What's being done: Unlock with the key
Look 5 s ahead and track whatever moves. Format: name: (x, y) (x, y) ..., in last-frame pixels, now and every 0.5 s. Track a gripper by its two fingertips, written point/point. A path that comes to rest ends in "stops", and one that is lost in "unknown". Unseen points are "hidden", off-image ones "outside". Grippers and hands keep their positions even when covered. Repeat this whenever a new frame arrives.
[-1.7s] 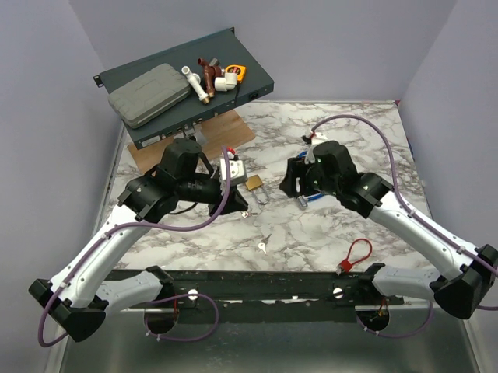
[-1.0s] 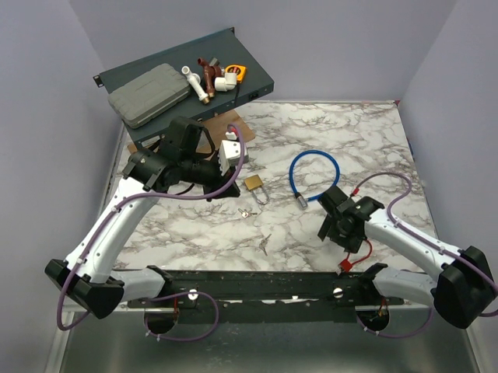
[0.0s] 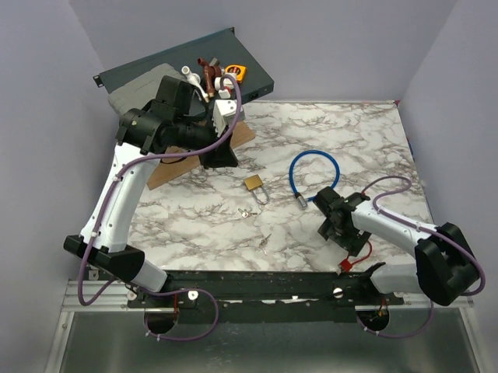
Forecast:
red cable lock: (356, 255) (356, 255) (356, 255) (356, 256) (356, 256) (356, 256) (356, 256) (355, 256) (341, 242) (303, 203) (298, 199)
blue cable lock: (314, 177) (314, 177) (314, 177) (314, 177) (314, 177) (314, 177) (314, 177) (314, 177) (313, 176) (308, 169) (307, 166)
robot's left gripper: (237, 162)/(238, 163) (233, 157)/(234, 159) (233, 155)/(234, 157) (228, 151)/(229, 152) (224, 148)/(225, 149) (212, 135)/(213, 137) (205, 128)/(206, 129) (196, 116)/(197, 118) (195, 118)/(196, 119) (194, 118)/(196, 120) (204, 130)/(205, 132)
robot's right gripper: (329, 238)/(351, 253) (318, 221)/(338, 236) (357, 230)/(358, 232) (365, 236)/(365, 236) (367, 238)/(367, 238) (367, 243)/(367, 243) (365, 246)/(365, 246) (359, 250)/(359, 250) (336, 235)/(336, 235) (286, 191)/(286, 191) (295, 186)/(300, 188)

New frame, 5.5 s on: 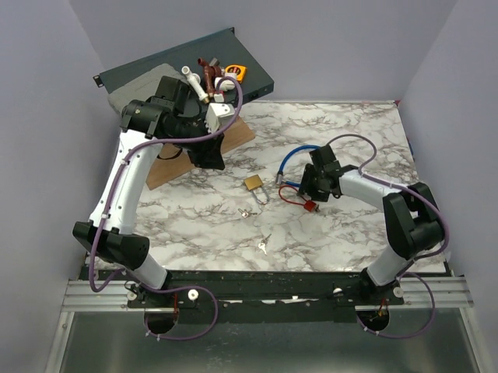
red cable lock: (298, 199) (297, 200) (294, 199) (287, 193) (278, 183) (269, 172) (265, 171) (261, 169) (259, 171) (253, 173) (249, 178)
robot's left gripper: (222, 163)/(224, 166) (230, 164)/(231, 168) (233, 163)/(234, 167) (233, 162)/(234, 166) (237, 177)/(236, 189) (264, 179)/(257, 200) (270, 161)/(264, 180) (270, 165)/(264, 183) (267, 171)/(266, 171) (260, 169)/(260, 169) (260, 181)/(260, 182)
robot's right gripper: (299, 193)/(312, 198) (301, 205)/(316, 210) (302, 205)/(314, 208) (296, 209)/(307, 210) (293, 198)/(303, 199) (280, 179)/(289, 179) (275, 178)/(284, 177) (273, 176)/(281, 175) (272, 176)/(280, 175) (278, 172)/(289, 166) (285, 189)/(288, 171)

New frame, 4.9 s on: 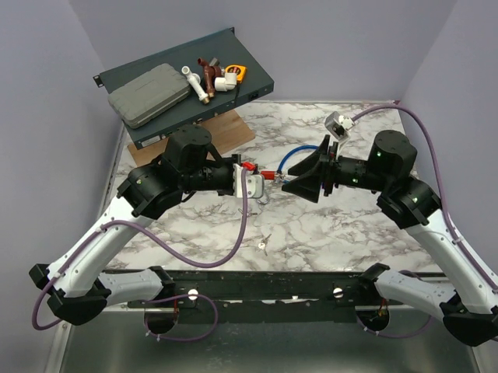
red cable lock: (249, 175) (248, 192) (250, 189) (250, 188) (250, 186) (250, 186) (249, 185) stops
robot's left gripper: (259, 175)/(259, 176) (261, 195)/(261, 196) (263, 197)/(263, 197) (264, 196)/(263, 197) (263, 195)/(263, 195) (264, 193)/(264, 194) (261, 196)/(261, 197) (260, 191)/(260, 192) stops
robot's right gripper: (282, 185)/(288, 171) (292, 192)/(292, 179) (297, 189)/(297, 175) (292, 185)/(292, 178) (286, 183)/(286, 180) (286, 180)/(286, 180) (274, 182)/(274, 182) (275, 182)/(276, 177) (278, 179)/(278, 176) (282, 185)/(283, 177) (279, 177)/(280, 175)

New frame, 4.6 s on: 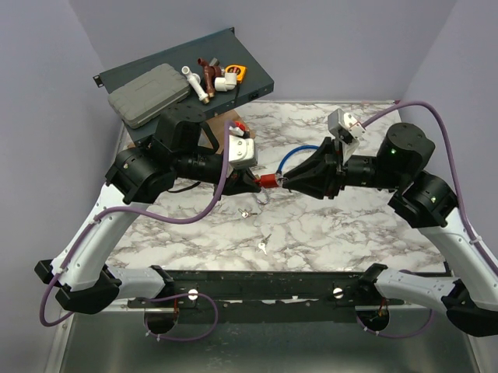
red cable lock: (248, 182) (248, 182) (246, 181) (239, 173) (233, 169) (237, 169) (242, 169) (248, 169) (248, 179) stops
robot's left gripper: (262, 188)/(262, 188) (262, 188)/(262, 189) (260, 187)/(260, 188) (251, 171)/(252, 172) (246, 169)/(246, 169) (248, 166)/(248, 166) (257, 170)/(257, 171) (260, 171)/(261, 172) (261, 189)/(261, 189) (264, 186)/(264, 187) (264, 181)/(265, 187)
robot's right gripper: (282, 183)/(283, 177) (280, 176)/(280, 175) (277, 177)/(277, 176) (268, 167)/(268, 167) (262, 168)/(262, 168) (264, 167)/(265, 166) (275, 147)/(278, 142) (279, 168)/(281, 155) (282, 176)/(281, 158) (275, 183)/(272, 166) (268, 175)/(268, 173)

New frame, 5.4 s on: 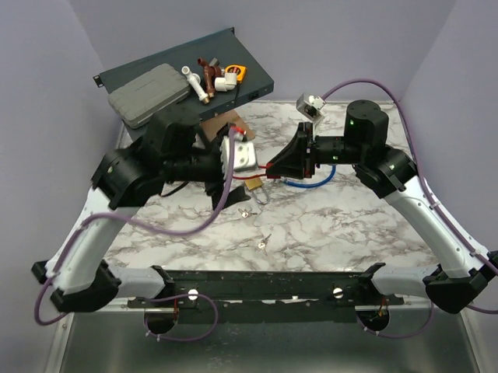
red cable lock: (250, 170) (242, 162) (243, 161) (244, 160) (244, 159) (249, 155) (253, 151) (258, 147) (267, 145) (220, 187) (187, 206)
robot's left gripper: (246, 156)/(251, 196) (255, 166)/(255, 178) (255, 167)/(256, 174) (257, 167)/(258, 172) (257, 167)/(257, 168) (247, 162)/(247, 162) (233, 172)/(230, 187) (248, 163)/(247, 203) (237, 132)/(250, 168) (214, 153)/(230, 186) (212, 155)/(228, 188)
robot's right gripper: (266, 169)/(267, 166) (259, 162)/(259, 160) (261, 162)/(262, 159) (262, 164)/(262, 161) (263, 164)/(263, 162) (264, 172)/(264, 170) (268, 165)/(269, 163) (275, 151)/(277, 150) (281, 149)/(284, 149) (237, 181)/(239, 181) (212, 198)/(213, 198)

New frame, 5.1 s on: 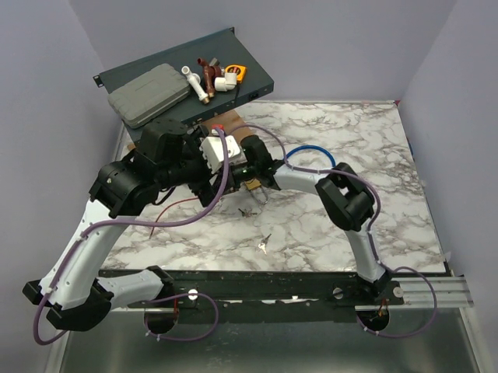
small silver keys: (247, 213) (247, 213) (247, 213) (247, 213) (247, 213) hidden hidden (247, 213) (248, 212) (246, 204) (241, 190)
robot's left gripper: (213, 156)/(229, 188) (214, 158)/(228, 191) (211, 165)/(221, 198) (206, 174)/(216, 205) (209, 185)/(218, 212) (208, 189)/(218, 215) (205, 194)/(215, 220) (205, 194)/(215, 219) (204, 195)/(214, 220) (207, 178)/(216, 207) (226, 176)/(233, 209)
robot's right gripper: (207, 198)/(208, 198) (205, 199)/(207, 198) (204, 195)/(212, 191) (226, 172)/(239, 164) (253, 193)/(268, 187) (241, 208)/(251, 202) (241, 214)/(248, 210) (245, 211)/(245, 211) (249, 211)/(249, 211) (250, 202)/(250, 202) (242, 184)/(242, 184)

